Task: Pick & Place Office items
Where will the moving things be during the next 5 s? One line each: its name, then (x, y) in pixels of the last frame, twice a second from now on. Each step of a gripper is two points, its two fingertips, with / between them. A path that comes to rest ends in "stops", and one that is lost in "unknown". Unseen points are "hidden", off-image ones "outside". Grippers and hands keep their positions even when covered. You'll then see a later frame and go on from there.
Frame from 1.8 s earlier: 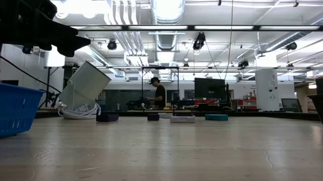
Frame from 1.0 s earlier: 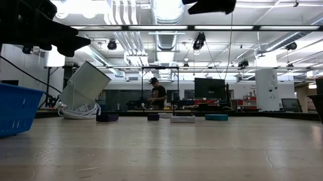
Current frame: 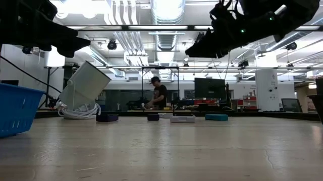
robot's left gripper: (91, 43)/(78, 35) (91, 43)/(78, 35) (91, 43)/(78, 35) (92, 44)/(80, 37) (92, 44)/(80, 37) (93, 47)/(87, 39) (97, 67)/(104, 62) (101, 83)/(113, 81) (98, 92)/(114, 93) (100, 107)/(117, 107) (100, 119)/(118, 119)

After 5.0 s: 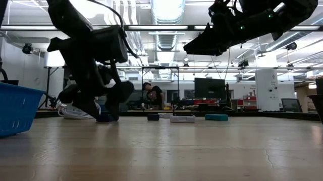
dark purple box: (107, 118) (107, 118) (108, 118) (108, 118) (110, 102) (110, 68) (104, 49) (88, 46) (34, 52) (3, 73) hidden
robot's left gripper: (100, 119)/(118, 119) (101, 120)/(118, 121) (105, 120)/(114, 121) (105, 120)/(114, 121) (109, 108)/(118, 108) (114, 71)/(121, 69) (101, 49)/(107, 45) (89, 49)/(93, 43) (41, 58)/(38, 48) outside outside

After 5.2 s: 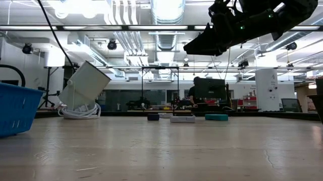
robot's left gripper: outside outside outside outside outside outside (74, 56)/(74, 49) (110, 65)/(119, 59) (113, 80)/(127, 74) (146, 87)/(163, 84) (148, 102)/(166, 101)

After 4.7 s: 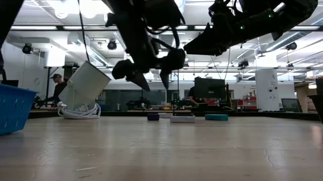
dark purple box: (153, 117) (153, 117) (153, 117) (153, 117) (153, 117) (153, 117) (153, 117) (152, 117) (150, 112) (147, 103) (141, 81)
robot's left gripper: (150, 90)/(168, 88) (147, 102)/(165, 101) (145, 97)/(162, 96) (142, 105)/(159, 104) (145, 112)/(162, 110) (146, 119)/(162, 117) (147, 119)/(162, 117) (149, 119)/(159, 118) (150, 117)/(160, 116) (145, 107)/(154, 107) (139, 84)/(149, 84)

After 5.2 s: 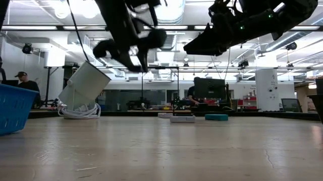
dark purple box: (138, 69) (126, 35) (57, 3) hidden hidden hidden hidden hidden hidden hidden hidden
robot's left gripper: (136, 70)/(146, 69) (127, 37)/(137, 31) (64, 6)/outside outside outside outside outside outside outside outside outside

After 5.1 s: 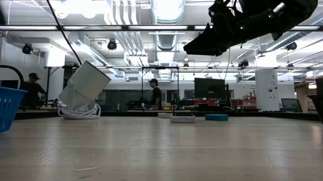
robot's left gripper: (2, 50)/(9, 23) (91, 30)/(101, 13) (128, 26)/(136, 17) (144, 44)/(150, 36) (158, 63)/(160, 59) (168, 82)/(172, 83) (184, 100)/(189, 102) (184, 108)/(187, 110) (181, 118)/(184, 121) (181, 120)/(185, 123) (182, 121)/(184, 123)

